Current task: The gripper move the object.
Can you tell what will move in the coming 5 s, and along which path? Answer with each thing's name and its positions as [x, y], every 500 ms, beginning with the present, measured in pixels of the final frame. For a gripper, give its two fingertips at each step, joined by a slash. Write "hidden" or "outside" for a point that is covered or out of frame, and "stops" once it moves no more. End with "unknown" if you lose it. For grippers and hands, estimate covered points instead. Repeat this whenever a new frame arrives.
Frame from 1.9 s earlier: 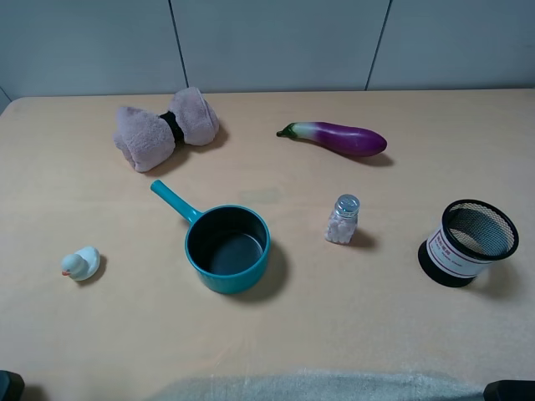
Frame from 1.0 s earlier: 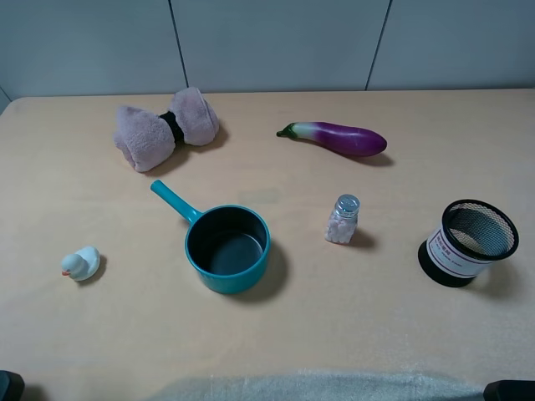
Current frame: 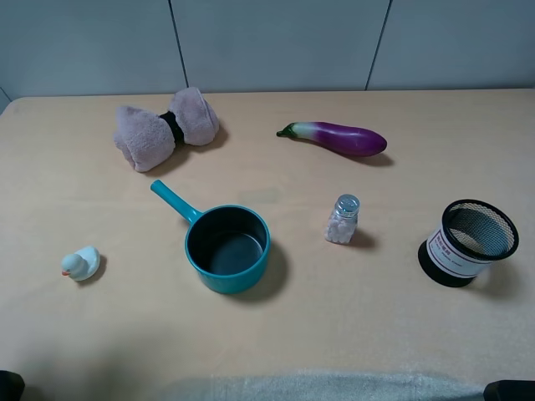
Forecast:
black robot gripper: outside outside [13, 217]/[2, 200] [52, 236]/[26, 218] [72, 260]/[41, 240] [79, 273]/[51, 253] [85, 278]/[58, 256] [88, 287]/[62, 261] [93, 290]/[67, 262] [95, 286]/[72, 261] [96, 283]/[76, 260]

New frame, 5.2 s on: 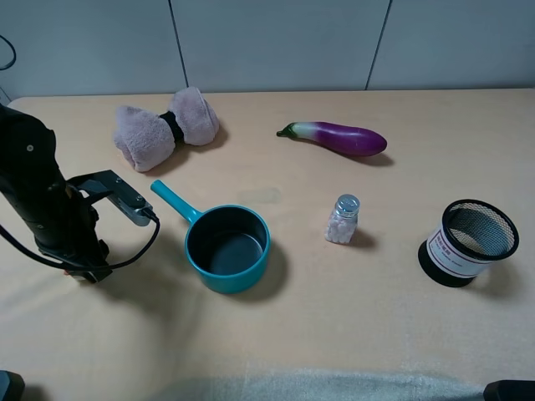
pale blue rubber duck: [83, 264] [91, 249] [98, 233] [107, 172] [100, 138] [100, 120] [115, 104] [183, 91] [245, 99] [275, 124] [284, 140]
black robot gripper: [97, 282]/[77, 261] [104, 266]/[84, 245] [112, 249]/[92, 229] [122, 188]/[100, 168] [117, 154]/[94, 135] [118, 136]/[95, 117] [132, 120]/[109, 102] [197, 106]/[176, 89] [256, 114]/[239, 96] [284, 138]/[268, 120] [292, 154]/[277, 136]

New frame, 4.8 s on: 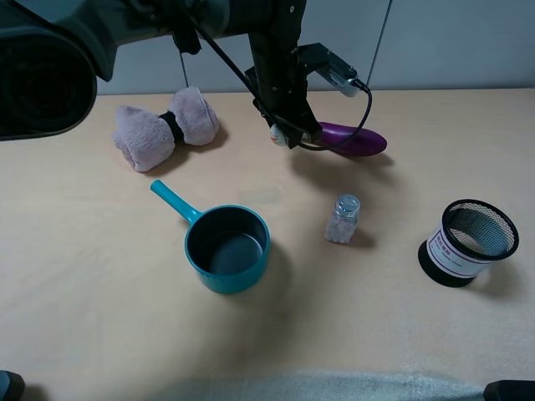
pale blue rubber duck: [283, 134] [285, 149] [286, 152] [287, 154] [288, 157] stops
black robot gripper: [292, 148]/[277, 129] [293, 163]/[278, 145] [293, 166]/[278, 147] [297, 162]/[278, 143] [301, 168]/[270, 141] [296, 173]/[263, 145] [303, 131]/[265, 101] [310, 95]/[268, 64] outside outside outside

